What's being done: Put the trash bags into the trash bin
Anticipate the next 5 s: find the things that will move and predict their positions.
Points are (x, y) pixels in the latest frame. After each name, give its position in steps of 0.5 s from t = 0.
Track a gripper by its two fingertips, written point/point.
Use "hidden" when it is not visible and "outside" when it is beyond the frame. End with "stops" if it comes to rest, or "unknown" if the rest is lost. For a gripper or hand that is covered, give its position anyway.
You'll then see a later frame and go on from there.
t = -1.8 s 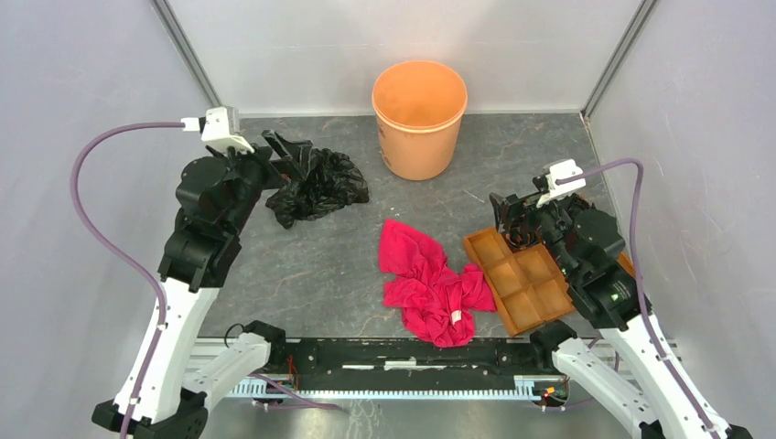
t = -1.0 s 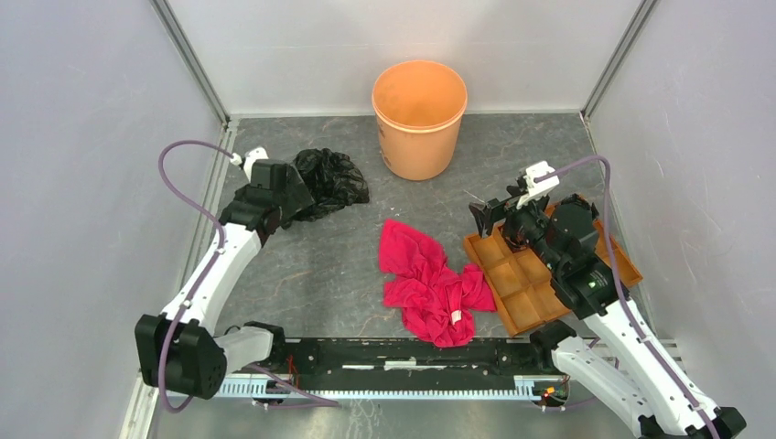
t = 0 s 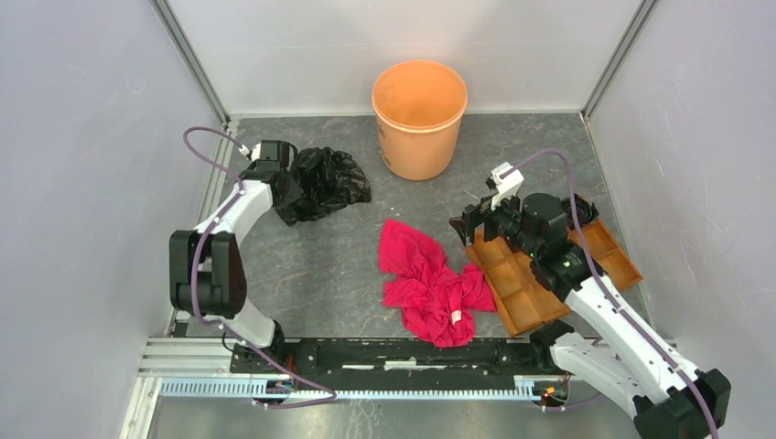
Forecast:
black trash bag: (319, 184) (326, 191) (326, 211) (343, 229) (369, 230) (403, 221) (429, 213) (433, 212) (433, 214) (400, 215) (352, 140)
robot's left gripper: (288, 200)/(291, 198) (300, 183)/(300, 183) (309, 176)/(309, 176) (326, 198)/(326, 198) (333, 192)/(333, 192) (322, 170)/(355, 169) (343, 228)/(366, 218) (382, 211)/(399, 203) (401, 201)/(402, 201) (347, 208)/(347, 208) (248, 90)/(248, 90)
robot's right gripper: (451, 219)/(480, 201) (421, 244)/(443, 221) (352, 240)/(374, 207) (359, 218)/(367, 180) (363, 226)/(365, 213) (427, 181)/(427, 181) (453, 193)/(453, 193) (450, 196)/(450, 196) (451, 200)/(451, 200) (444, 208)/(444, 208) (407, 93)/(407, 93)

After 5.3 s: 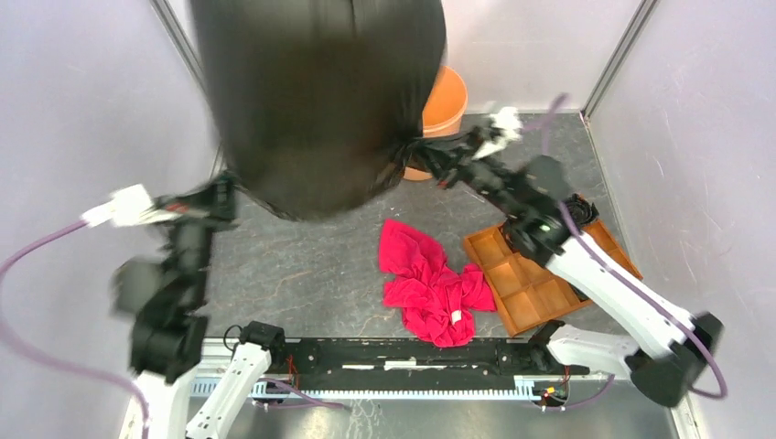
black trash bag: (319, 85) (362, 228) (355, 201) (351, 223) (327, 219) (330, 225) (341, 241) (340, 243) (348, 240) (379, 239) (404, 245)
robot's left gripper: (234, 164)/(234, 164) (261, 226)/(261, 226) (262, 197)/(262, 197) (253, 204)/(253, 204) (266, 173)/(266, 173) (336, 153)/(336, 153) (358, 175)/(358, 175) (366, 179)/(366, 179) (366, 181)/(370, 181) (326, 158)/(356, 151) (368, 118)/(397, 109)
robot's right gripper: (408, 139)/(408, 139) (402, 236)/(402, 236) (382, 185)/(382, 185) (407, 215)/(407, 215) (407, 208)/(407, 208) (398, 190)/(398, 190) (378, 198)/(378, 197) (358, 211)/(375, 198) (364, 199)/(364, 199) (438, 220)/(438, 220) (458, 229)/(458, 229)

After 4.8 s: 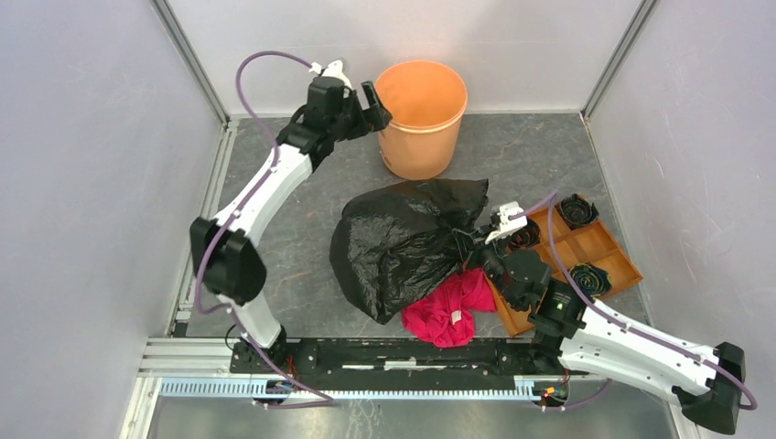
black trash bag: (400, 245) (413, 246) (417, 248) (437, 233) (466, 206) (450, 165) (381, 149) (336, 145) (334, 140) (340, 132) (343, 138)
orange trash bin: (420, 119) (420, 119) (427, 124) (397, 152) (354, 189) (339, 203) (334, 213) stops
robot's left gripper: (361, 125)/(390, 116) (375, 120)/(395, 113) (382, 116)/(387, 113) (341, 136)/(343, 135) (301, 178)/(303, 177) (269, 198)/(272, 197) (275, 210)/(278, 209) (258, 207)/(288, 196) (226, 199)/(264, 183) (293, 164)/(317, 173) (340, 217)/(352, 236)
robot's right gripper: (454, 229)/(454, 229) (468, 230)/(468, 230) (471, 232)/(471, 232) (483, 212)/(483, 212) (500, 163)/(500, 163) (421, 135)/(421, 135) (372, 100)/(372, 100) (370, 112)/(370, 112) (384, 90)/(384, 90) (352, 72)/(352, 72) (359, 81)/(359, 81)

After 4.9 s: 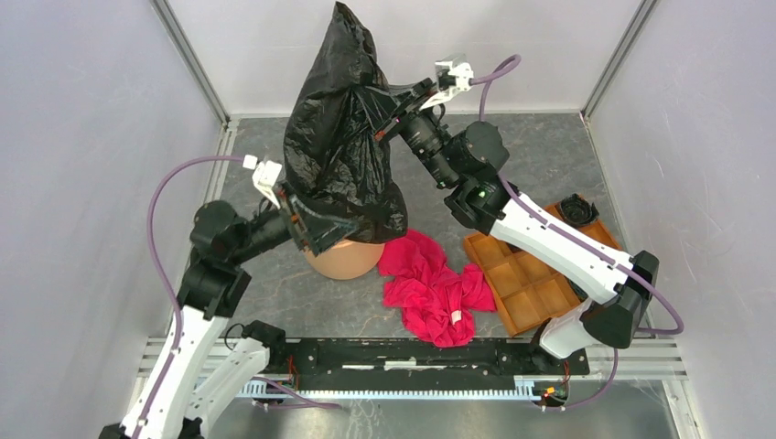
black trash bag: (343, 141) (343, 126) (352, 132) (347, 143) (357, 164) (350, 159) (338, 158) (332, 168) (332, 180) (332, 192) (333, 200)
robot's left gripper: (344, 209)/(357, 223) (321, 217)/(341, 237) (281, 208)/(307, 221) (331, 204)/(331, 204) (333, 211)/(333, 211) (315, 165)/(315, 165) (294, 160)/(294, 160) (279, 195)/(303, 186) (248, 207)/(280, 196) (255, 124)/(288, 108) (320, 177)/(342, 169)
robot's right gripper: (356, 81)/(356, 81) (366, 78)/(366, 78) (375, 82)/(375, 82) (343, 97)/(343, 97) (394, 83)/(394, 83) (376, 91)/(376, 91) (356, 91)/(356, 91) (324, 132)/(324, 132) (323, 177)/(323, 177) (342, 205)/(342, 205) (341, 195)/(341, 195)

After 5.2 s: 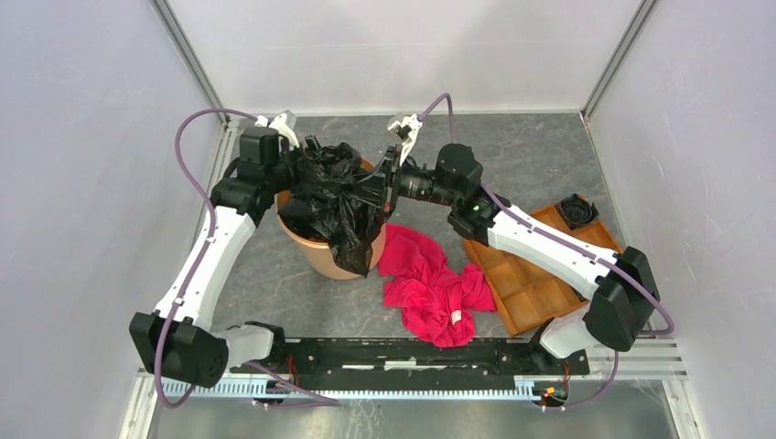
black trash bag: (333, 203) (339, 198) (344, 188) (340, 189) (336, 196) (334, 197) (333, 197) (332, 197) (332, 195) stops
robot's left gripper: (321, 180)/(343, 172) (283, 153)/(317, 141) (315, 204)/(339, 208) (311, 216)/(330, 214) (288, 199)/(318, 192) (307, 179)/(329, 168) (320, 172)/(331, 167) (324, 173)/(324, 173) (302, 175)/(302, 175) (285, 175)/(285, 175) (257, 181)/(257, 181)
robot's right gripper: (345, 188)/(345, 188) (353, 171)/(353, 171) (356, 163)/(356, 163) (339, 170)/(339, 170) (335, 188)/(335, 188) (333, 190)/(333, 190) (332, 191)/(333, 191) (327, 193)/(334, 187) (340, 184)/(368, 169) (359, 187)/(373, 181) (390, 161)/(390, 161)

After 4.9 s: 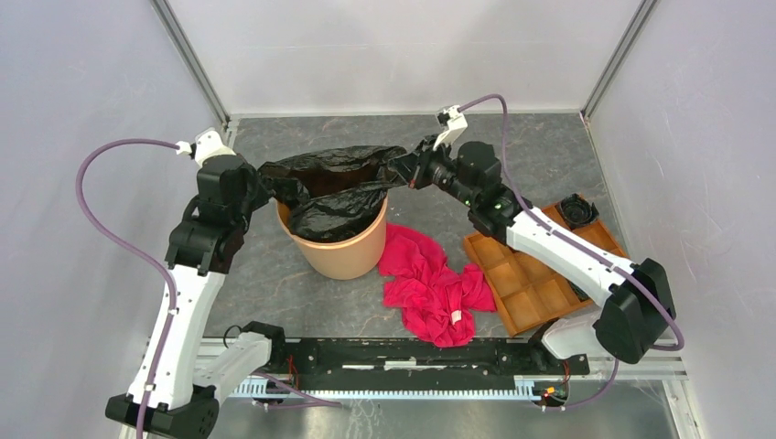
robot's left gripper: (259, 180)/(259, 180) (237, 174)/(237, 174) (245, 185)/(245, 185) (234, 177)/(234, 177) (240, 179)/(240, 179) (243, 178)/(243, 178) (244, 178)/(244, 178) (242, 178)/(242, 178) (243, 172)/(243, 172) (237, 202)/(245, 199) (251, 227)/(277, 213)
robot's right gripper: (389, 162)/(389, 162) (387, 141)/(388, 141) (399, 136)/(408, 133) (427, 129)/(465, 117) (401, 139)/(436, 125) (354, 194)/(372, 161) (344, 194)/(352, 157) (333, 194)/(333, 194) (351, 250)/(351, 250) (343, 262)/(343, 262) (339, 258)/(339, 258)

